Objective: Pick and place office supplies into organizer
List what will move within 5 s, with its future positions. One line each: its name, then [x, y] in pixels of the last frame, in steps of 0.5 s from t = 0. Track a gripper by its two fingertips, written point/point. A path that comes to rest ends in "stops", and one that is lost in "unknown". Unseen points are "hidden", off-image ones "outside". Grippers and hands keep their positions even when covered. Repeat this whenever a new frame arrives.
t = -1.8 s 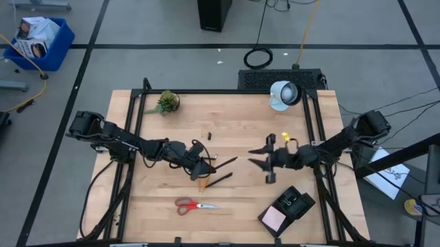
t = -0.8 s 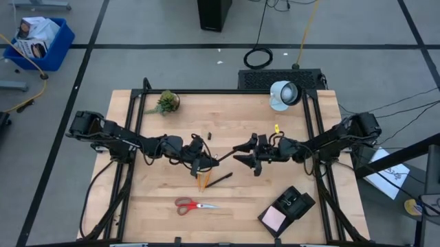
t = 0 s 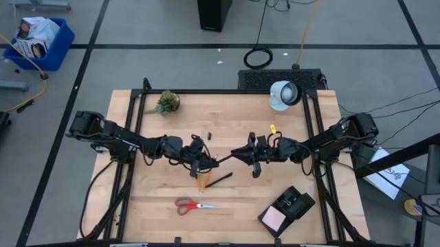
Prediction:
black pen: [227, 158] [230, 162] [248, 174] [279, 189] [309, 205] [311, 205] [307, 200] [303, 198] stops
robot's left gripper: [219, 164]/[219, 165] [219, 165]/[219, 167] [219, 164]/[218, 168] [221, 155]/[221, 159] [220, 146]/[222, 149] [219, 145]/[221, 147] [219, 145]/[221, 147] [219, 145]/[221, 148] [219, 143]/[221, 146] [220, 145]/[221, 151] [221, 141]/[221, 147]
robot's right gripper: [231, 153]/[231, 152] [236, 159]/[236, 158] [258, 170]/[258, 168] [292, 187]/[290, 185] [319, 202]/[317, 201] [315, 198]/[314, 197] [306, 199]/[305, 198] [304, 203]/[299, 197] [290, 191]/[287, 181] [249, 169]/[248, 161] [233, 159]/[232, 152]

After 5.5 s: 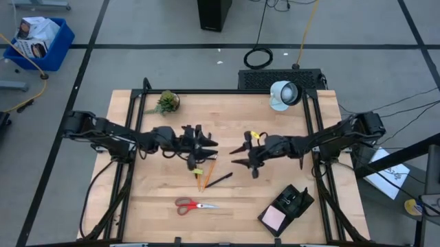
black pen: [201, 158] [201, 158] [201, 158] [201, 158] [201, 158] [201, 158] [201, 158] [201, 158] [201, 158] [209, 156] [210, 158]
robot's left gripper: [219, 145]/[218, 152] [216, 145]/[214, 149] [205, 126]/[202, 126] [184, 111]/[180, 111] [184, 116]/[179, 116] [184, 117]/[178, 117] [184, 113]/[178, 113] [185, 114]/[179, 114] [186, 118]/[181, 117] [187, 134]/[183, 130] [192, 160]/[194, 156]
robot's right gripper: [231, 161]/[230, 154] [231, 158]/[231, 151] [233, 165]/[233, 159] [223, 157]/[224, 152] [208, 160]/[209, 154] [208, 156]/[209, 150] [204, 160]/[205, 154] [207, 161]/[208, 157] [209, 160]/[210, 158] [217, 154]/[217, 153] [222, 156]/[222, 154]

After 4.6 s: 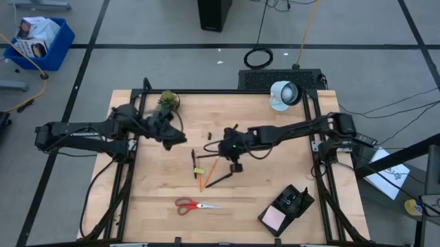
black pen: [210, 156] [210, 159] [207, 167] [207, 164] [206, 160] [206, 160] [207, 153] [209, 147] [212, 139] [209, 123] [209, 121]
robot's left gripper: [187, 141]/[185, 136] [195, 162]/[198, 158] [197, 164]/[199, 161] [198, 167]/[200, 164] [197, 169]/[199, 166] [199, 168]/[199, 168] [199, 167]/[199, 167] [202, 161]/[202, 161] [205, 152]/[205, 151] [204, 139]/[204, 138] [205, 135]/[204, 135]
robot's right gripper: [221, 155]/[221, 154] [221, 156]/[220, 155] [219, 169]/[219, 167] [214, 159]/[214, 158] [213, 157]/[213, 156] [213, 157]/[212, 156] [210, 157]/[209, 153] [210, 137]/[211, 133] [216, 96]/[216, 92] [236, 92]/[233, 91] [234, 109]/[232, 109]

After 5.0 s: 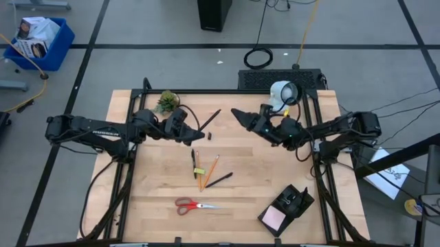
black pen: [209, 121] [209, 121] [210, 122] [213, 126] [216, 130] [237, 133] [261, 147] [285, 176] [297, 192] [300, 197] [299, 199]
robot's left gripper: [205, 135]/[204, 135] [204, 135]/[204, 135] [205, 135]/[204, 135] [204, 136]/[204, 135] [205, 132]/[201, 129] [205, 125]/[200, 121] [204, 114]/[200, 111] [205, 107]/[201, 103] stops
robot's right gripper: [234, 109]/[232, 109] [220, 112]/[218, 113] [210, 115]/[209, 115] [211, 115]/[210, 115] [222, 116]/[222, 115] [247, 119]/[247, 119] [266, 132]/[266, 131] [290, 170]/[289, 169] [298, 197]/[298, 196] [292, 199]/[291, 198] [292, 204]/[290, 201]

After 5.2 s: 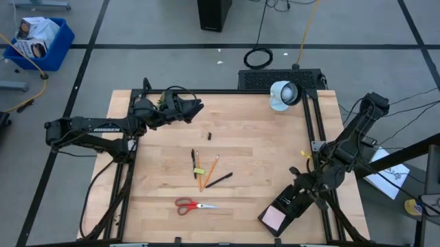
robot's left gripper: [205, 104]/[201, 101] [205, 108]/[201, 107] [206, 110]/[202, 107] [204, 125]/[207, 121] [200, 137]/[206, 134] [206, 132]/[213, 131] [203, 132]/[211, 131] [205, 133]/[212, 132] [206, 131]/[210, 131] [208, 136]/[213, 136] [208, 134]/[211, 134]
robot's right gripper: [292, 205]/[289, 200] [278, 182]/[276, 177] [266, 151]/[266, 146] [267, 178]/[267, 175] stops

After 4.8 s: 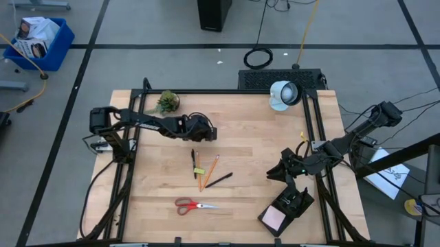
black binder clip: hidden hidden hidden [239, 148] [248, 155] stops
robot's left gripper: [208, 136]/[213, 136] [210, 134]/[210, 134] [222, 138]/[222, 138] [234, 147]/[235, 147] [245, 152]/[245, 152] stops
robot's right gripper: [267, 177]/[267, 174] [266, 175]/[266, 172] [266, 173]/[266, 170] [264, 163]/[264, 160] [264, 162]/[264, 160] [269, 162]/[268, 162] [261, 153]/[258, 154] [255, 155]/[252, 156] [251, 153]/[248, 154] stops

